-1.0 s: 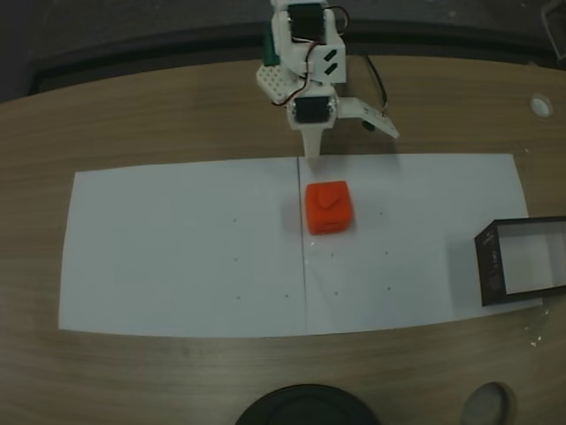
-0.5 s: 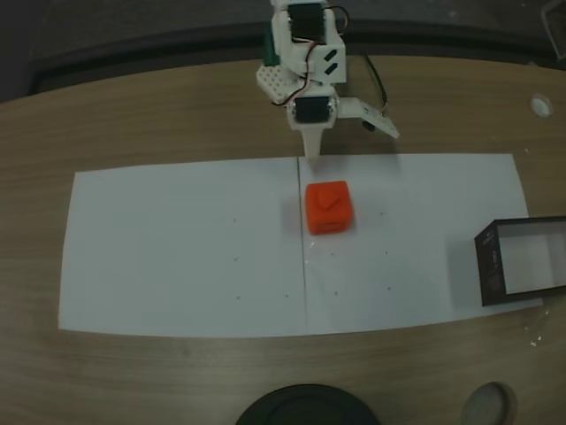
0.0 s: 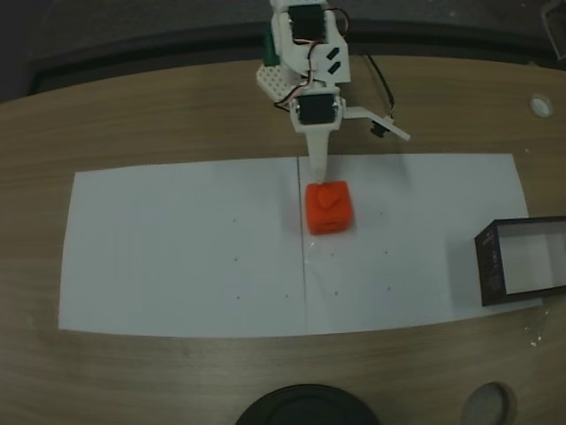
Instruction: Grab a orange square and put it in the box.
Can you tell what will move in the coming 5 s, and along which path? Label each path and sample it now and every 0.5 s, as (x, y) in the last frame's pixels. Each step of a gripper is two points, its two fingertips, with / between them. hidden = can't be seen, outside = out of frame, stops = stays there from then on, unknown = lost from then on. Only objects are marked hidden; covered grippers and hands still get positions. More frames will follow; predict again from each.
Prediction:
orange cube: (329, 207) (329, 207) (329, 207) (329, 207) (329, 207) (329, 207) (329, 208) (332, 214) (436, 221) (558, 212) (552, 227)
gripper: (319, 182)/(319, 182) (325, 158)/(327, 152) (317, 148)/(319, 204) (338, 159)/(353, 228) (339, 183)/(348, 226) (327, 192)/(333, 240) (325, 192)/(330, 240) (328, 211)/(331, 238) (463, 215)/(488, 235) (554, 221)/outside (551, 221)/outside

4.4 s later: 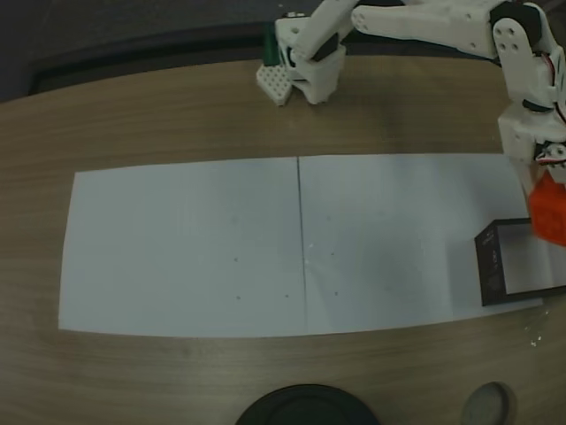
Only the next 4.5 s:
orange cube: (559, 209) (553, 224) (547, 238) (538, 249) (524, 255) stops
gripper: (552, 216)/outside (555, 218)/outside (553, 221)/outside (548, 224)/outside (486, 225)/(486, 225) outside (327, 12)/(327, 12) (334, 38)/(334, 38) (337, 166)/(337, 166) (321, 183)/(321, 183)

